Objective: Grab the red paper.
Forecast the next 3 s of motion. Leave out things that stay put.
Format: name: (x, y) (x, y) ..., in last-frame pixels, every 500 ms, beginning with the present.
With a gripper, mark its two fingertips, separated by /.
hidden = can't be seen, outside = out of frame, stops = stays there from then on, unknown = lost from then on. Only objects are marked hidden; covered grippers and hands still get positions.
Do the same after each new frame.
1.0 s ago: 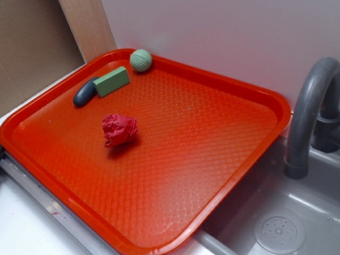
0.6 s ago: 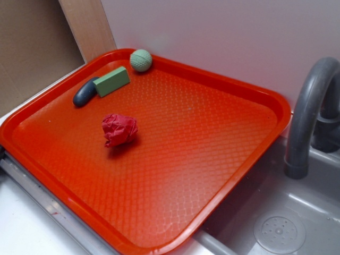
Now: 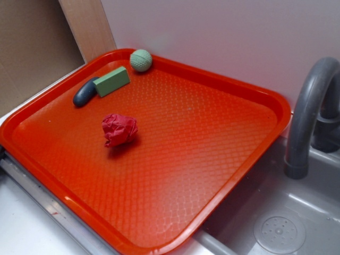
crumpled red paper: (120, 130) (119, 130) (118, 129) (117, 129) (112, 129) (73, 71) (27, 14)
robot's right gripper: outside (32, 57)/(62, 66) (90, 98)/(120, 111) (108, 120)/(136, 135) (106, 125)/(128, 138) (75, 75)/(98, 83) (20, 9)/(46, 9)

